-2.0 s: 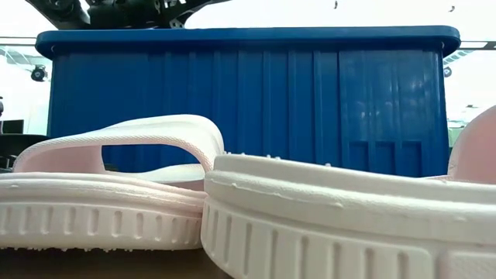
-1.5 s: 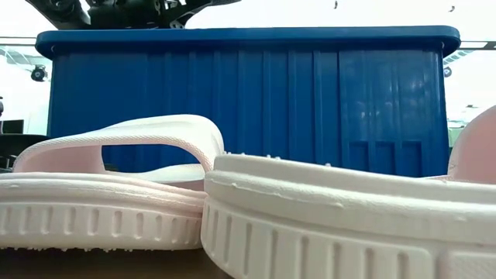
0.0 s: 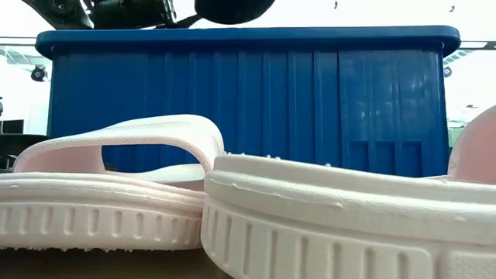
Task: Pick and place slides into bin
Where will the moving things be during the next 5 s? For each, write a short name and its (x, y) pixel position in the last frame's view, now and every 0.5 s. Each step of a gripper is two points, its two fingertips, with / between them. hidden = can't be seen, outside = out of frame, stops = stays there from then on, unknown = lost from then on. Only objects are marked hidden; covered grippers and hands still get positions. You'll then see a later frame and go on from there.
black slide sandal: (236, 2) (251, 5) (264, 10) (284, 18) (306, 28) (329, 37) hidden hidden hidden hidden hidden
left gripper: (118, 64)/(184, 59) (102, 32)/(169, 23) (78, 13)/(147, 8) (48, 8)/(125, 17) (33, 5)/(113, 18) (18, 3)/(100, 19) (22, 5)/(104, 23) (25, 6)/(107, 25) (25, 7)/(107, 26) (26, 10)/(108, 31) (26, 10)/(108, 32)
right gripper: outside outside outside outside outside (327, 16)/(341, 19) (332, 48)/(346, 51) (335, 76)/(349, 78) (335, 91)/(349, 94) (333, 107)/(347, 109) (331, 122)/(345, 124)

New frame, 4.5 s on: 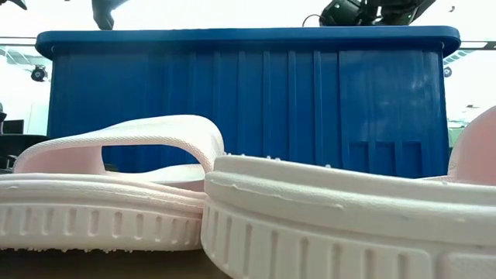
right gripper: (333, 107)/(347, 109) (331, 122)/(345, 124) (329, 133)/(343, 135) (329, 138)/(343, 141) (327, 143)/(347, 145) (321, 145)/(357, 147) (316, 144)/(363, 146) (316, 142)/(363, 145) (318, 133)/(364, 136) (322, 116)/(368, 118) (325, 92)/(372, 94)

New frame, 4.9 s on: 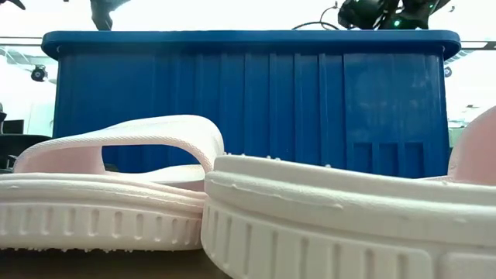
left gripper: (25, 10)/(107, 33) (25, 11)/(107, 34) (25, 12)/(108, 35) (26, 12)/(108, 36) (26, 13)/(109, 36) (28, 15)/(111, 36) (32, 18)/(112, 37) (36, 20)/(113, 38) (73, 22)/(126, 31) (117, 23)/(142, 23) (125, 27)/(143, 23)
right gripper: (325, 97)/(372, 99) (324, 73)/(370, 75) (312, 33)/(360, 42) (315, 0)/(355, 12) (321, 0)/(357, 3) (329, 0)/(360, 1) (342, 2)/(363, 3) (355, 4)/(366, 4) (359, 6)/(367, 6) stops

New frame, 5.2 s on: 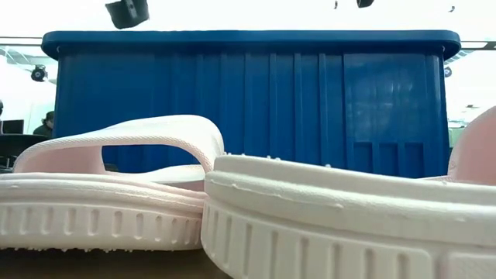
left gripper: (119, 29)/(139, 25) (80, 23)/(103, 21) (54, 33)/(78, 33) (36, 39)/(58, 40) (32, 33)/(55, 35) outside outside outside outside outside outside
right gripper: (360, 8)/(368, 7) (360, 8)/(368, 8) (361, 11)/(369, 9) (362, 14)/(370, 12) (363, 16)/(371, 14) stops

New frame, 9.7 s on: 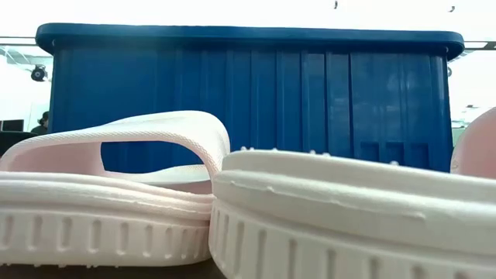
black slide sandal: hidden hidden hidden hidden hidden hidden hidden hidden hidden (283, 2) (301, 14)

